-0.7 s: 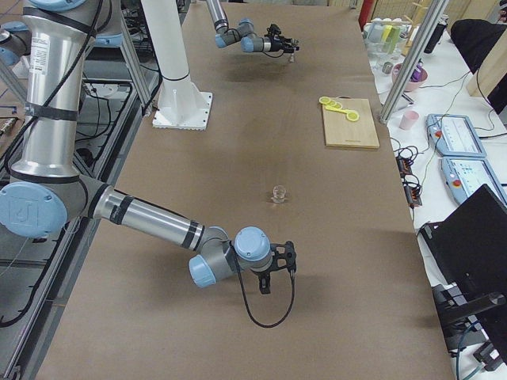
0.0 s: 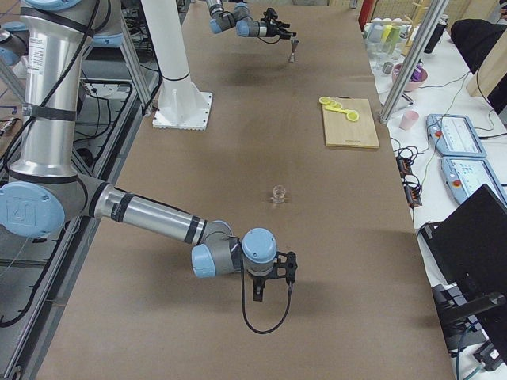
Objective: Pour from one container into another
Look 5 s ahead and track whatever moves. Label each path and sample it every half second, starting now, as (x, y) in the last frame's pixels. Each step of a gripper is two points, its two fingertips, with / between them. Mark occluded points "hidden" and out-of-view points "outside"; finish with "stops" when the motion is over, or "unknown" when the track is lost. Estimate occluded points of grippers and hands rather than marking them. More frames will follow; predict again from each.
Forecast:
robot's left gripper: (287, 34)/(293, 42) (291, 29)/(295, 39) (297, 38)/(297, 50) (300, 44)/(295, 56) (301, 40)/(293, 49) (305, 24)/(296, 32) (296, 10)/(289, 17) (282, 4)/(277, 10) (273, 3)/(270, 8) (268, 3)/(267, 9) (267, 1)/(266, 7)
robot's right gripper: (261, 264)/(259, 291) (254, 249)/(253, 276) (249, 246)/(249, 273) (247, 244)/(246, 272) (246, 244)/(246, 272) (250, 244)/(250, 272) (254, 245)/(256, 273) stops

